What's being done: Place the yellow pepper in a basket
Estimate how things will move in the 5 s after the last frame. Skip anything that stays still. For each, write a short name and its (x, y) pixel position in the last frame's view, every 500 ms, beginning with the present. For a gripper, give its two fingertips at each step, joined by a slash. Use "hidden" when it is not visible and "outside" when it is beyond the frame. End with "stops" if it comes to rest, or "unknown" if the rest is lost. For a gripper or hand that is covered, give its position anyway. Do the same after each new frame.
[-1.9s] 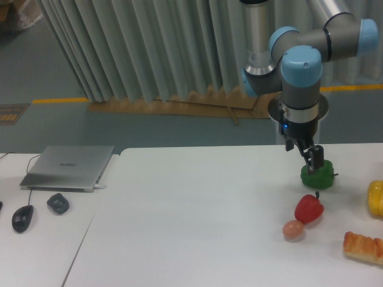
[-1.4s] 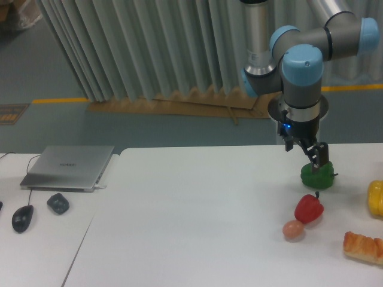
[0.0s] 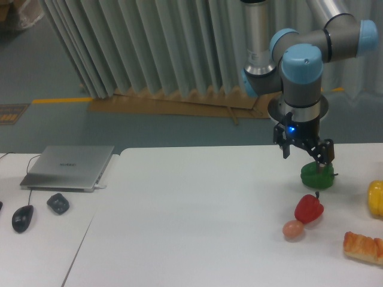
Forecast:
gripper: (322, 174)/(291, 162) (322, 177)/(292, 164) (326, 182)/(295, 169) (334, 184)/(310, 167) (372, 187)/(348, 165) outside/(348, 173) outside/(369, 180) outside/(370, 187) outside/(379, 193) outside/(377, 198) outside/(376, 200)

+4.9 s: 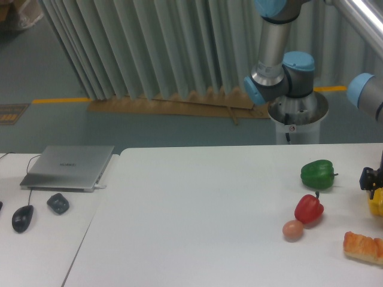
gripper: outside/(376, 199) outside/(375, 202) outside/(373, 199) outside/(366, 197) outside/(372, 199) outside/(376, 202) outside/(376, 202) outside/(367, 202) stops

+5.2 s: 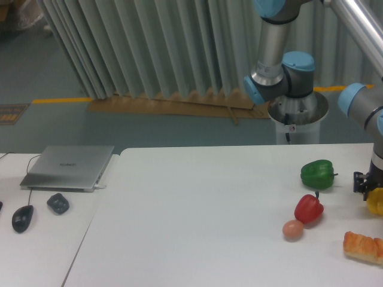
yellow pepper: (378, 199) (377, 197) (374, 191) (374, 178) hidden hidden hidden hidden hidden hidden hidden
gripper: outside/(369, 202) outside/(373, 202) outside/(365, 196) (381, 183)/(362, 181) outside outside outside outside outside outside outside/(377, 173)

